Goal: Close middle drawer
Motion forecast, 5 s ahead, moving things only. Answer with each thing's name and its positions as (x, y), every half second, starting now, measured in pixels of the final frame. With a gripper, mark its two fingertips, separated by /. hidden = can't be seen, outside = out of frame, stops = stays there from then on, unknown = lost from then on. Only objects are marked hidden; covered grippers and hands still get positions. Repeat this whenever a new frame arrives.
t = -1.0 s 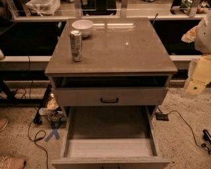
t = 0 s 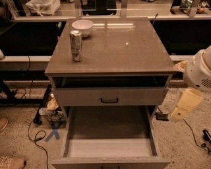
robot gripper: (172, 120)/(174, 67) (171, 123)/(174, 71) (168, 134)/(175, 88) (163, 148)/(174, 109) (154, 162)/(167, 129) (148, 161)/(156, 141) (150, 153)/(151, 149) (149, 163)/(150, 159) outside outside outside

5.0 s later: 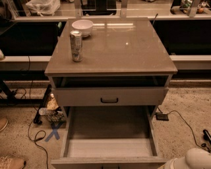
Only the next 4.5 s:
gray drawer with black handle: (110, 138) (110, 131) (110, 125) (110, 122) (109, 114) (109, 114) (109, 113) (109, 112) (109, 109) (109, 108)
robot gripper: outside outside (138, 162)/(139, 159) (137, 158)/(138, 156) (135, 148)/(135, 145) (134, 144)/(135, 142) (133, 136)/(134, 133) (133, 129)/(133, 126) (132, 124)/(132, 122) (130, 122)/(131, 120)

